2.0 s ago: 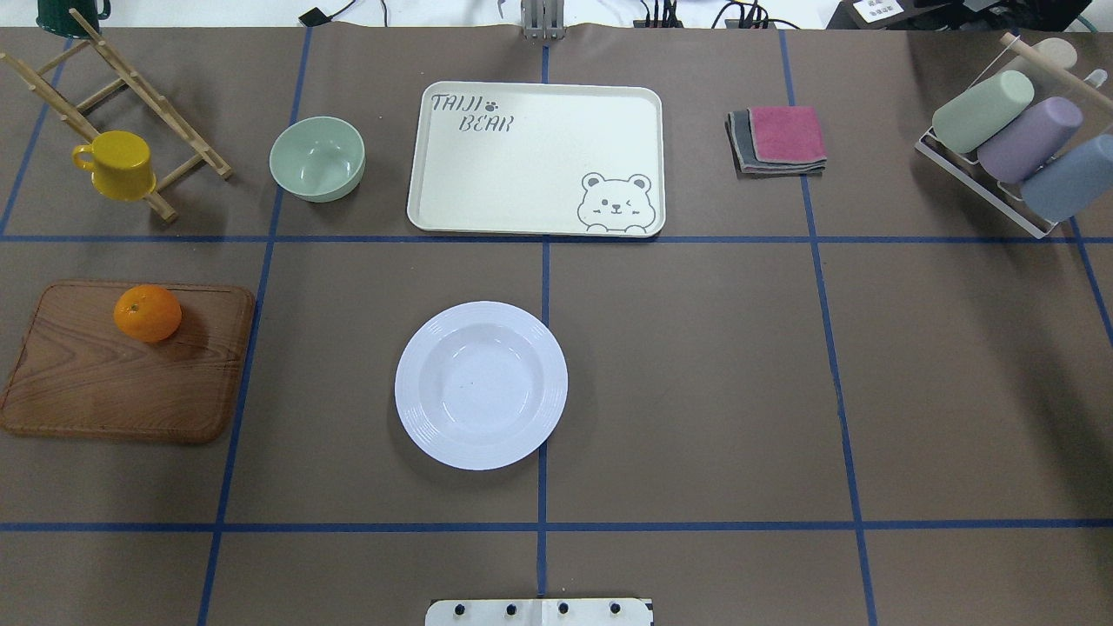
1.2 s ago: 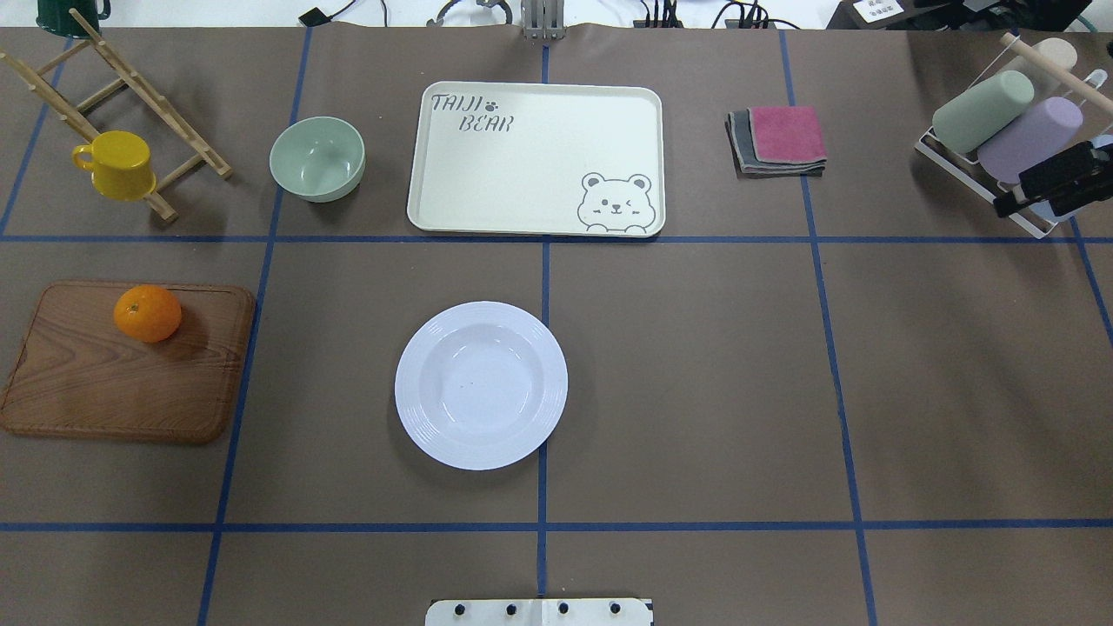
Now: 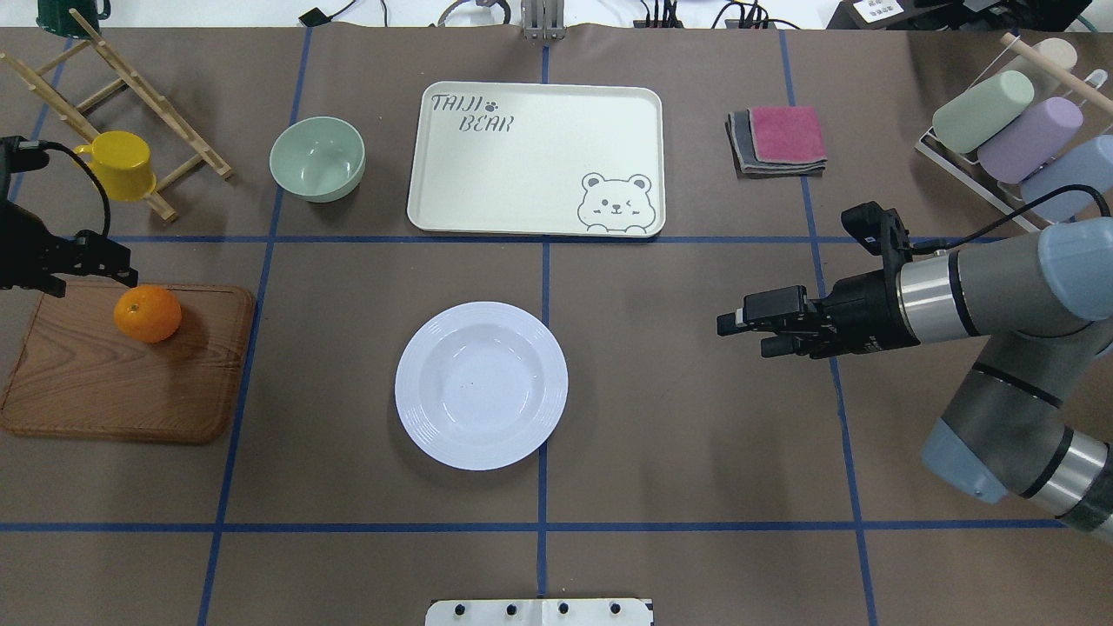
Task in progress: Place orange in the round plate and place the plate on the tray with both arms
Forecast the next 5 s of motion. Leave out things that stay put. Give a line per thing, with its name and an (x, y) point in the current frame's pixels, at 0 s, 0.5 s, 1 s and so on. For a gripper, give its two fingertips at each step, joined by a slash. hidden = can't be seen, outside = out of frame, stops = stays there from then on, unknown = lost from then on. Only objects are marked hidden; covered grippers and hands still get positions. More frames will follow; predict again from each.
orange: (148, 313) (148, 313) (148, 313) (148, 313) (148, 313) (167, 303) (219, 277) (355, 303) (425, 334) (436, 351) (447, 360)
robot's left gripper: (61, 288)/(129, 280) (101, 288)/(168, 279) (102, 295)/(168, 287) (110, 303)/(176, 296) (113, 305)/(176, 298) (123, 309)/(180, 303) (191, 278)/(243, 267) (332, 299)/(384, 282) (401, 336)/(452, 317) (410, 354)/(463, 336) (404, 355)/(465, 335)
robot's right gripper: (719, 326)/(760, 347) (688, 335)/(728, 359) (670, 351)/(711, 374) (664, 355)/(706, 378) (661, 356)/(703, 378) (643, 356)/(685, 378) (613, 352)/(653, 374) (565, 366)/(603, 389) (548, 373)/(587, 395) (533, 368)/(571, 389) (520, 366)/(558, 387)

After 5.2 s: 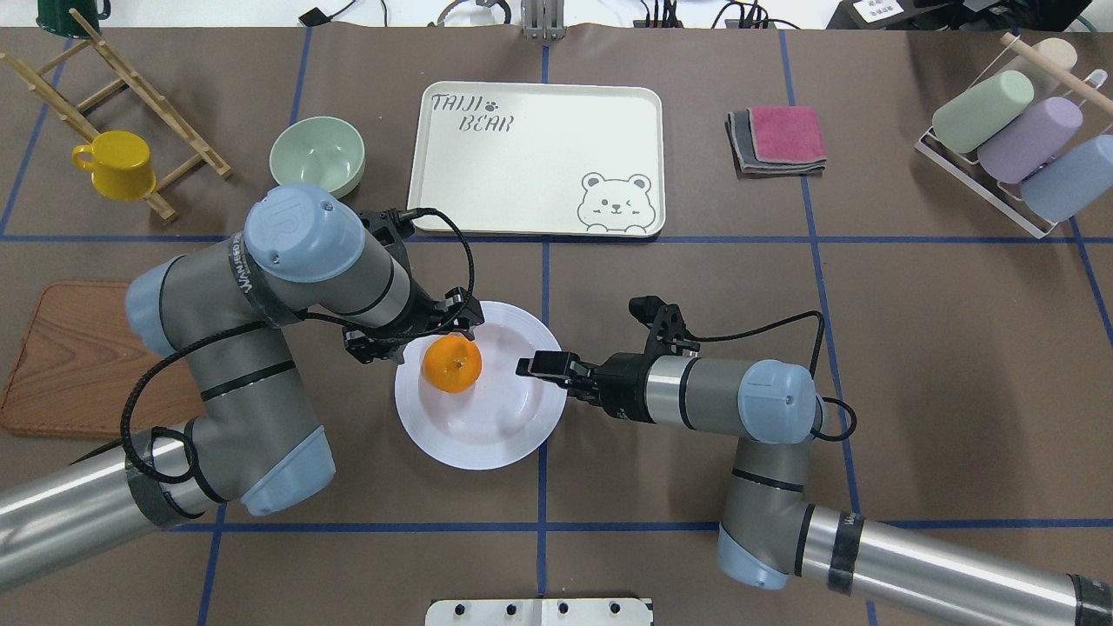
orange: (452, 363) (436, 362) (422, 347) (408, 319) (419, 204) (487, 111) (508, 110) (521, 124) (527, 130) stops
white round plate: (482, 384) (465, 380) (453, 367) (441, 342) (448, 231) (506, 138) (521, 136) (532, 149) (534, 157) stops
robot's left gripper: (403, 352)/(466, 332) (383, 312)/(448, 290) (300, 246)/(367, 224) (248, 210)/(316, 189) (152, 190)/(221, 184) (131, 187)/(201, 182) (130, 187)/(200, 182) (130, 187)/(200, 182) (128, 185)/(198, 181) (126, 185)/(196, 181) (97, 208)/(167, 210)
robot's right gripper: (516, 366)/(552, 385) (503, 362)/(528, 376) (502, 361)/(505, 363) (498, 342)/(500, 343) (503, 242)/(504, 243) (544, 164)/(545, 166) (554, 156)/(555, 159) (559, 173)/(560, 175) (551, 183)/(577, 213) (568, 200)/(629, 221) (673, 170)/(737, 172)

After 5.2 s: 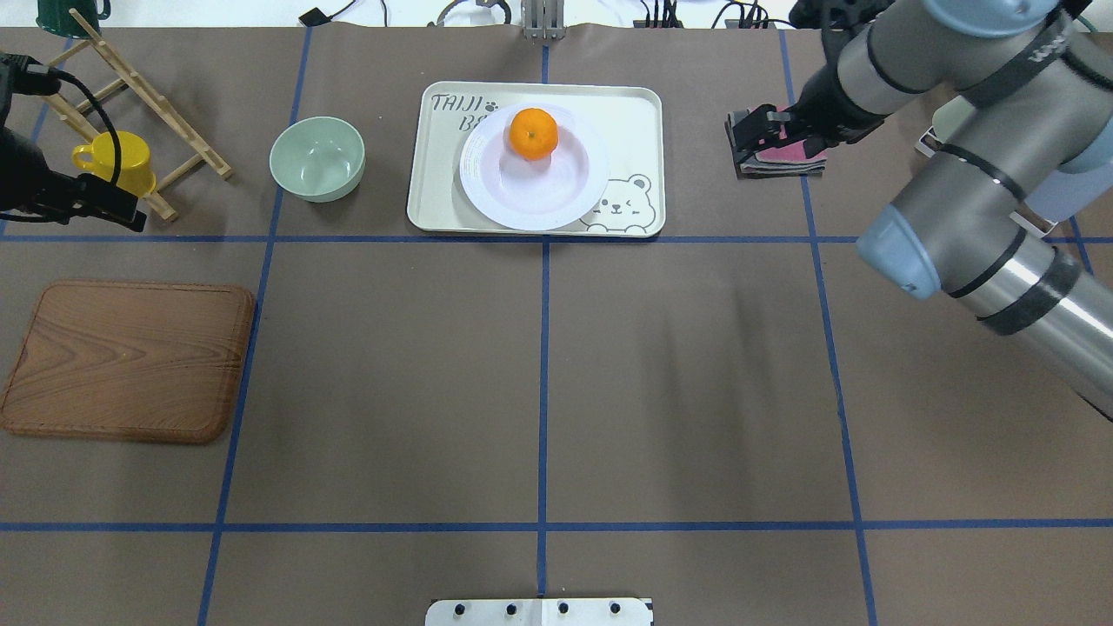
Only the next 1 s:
robot's left gripper: (65, 214)/(135, 223) outside/(38, 231) outside
robot's right gripper: (740, 157)/(804, 153) (939, 150)/(1004, 141) outside

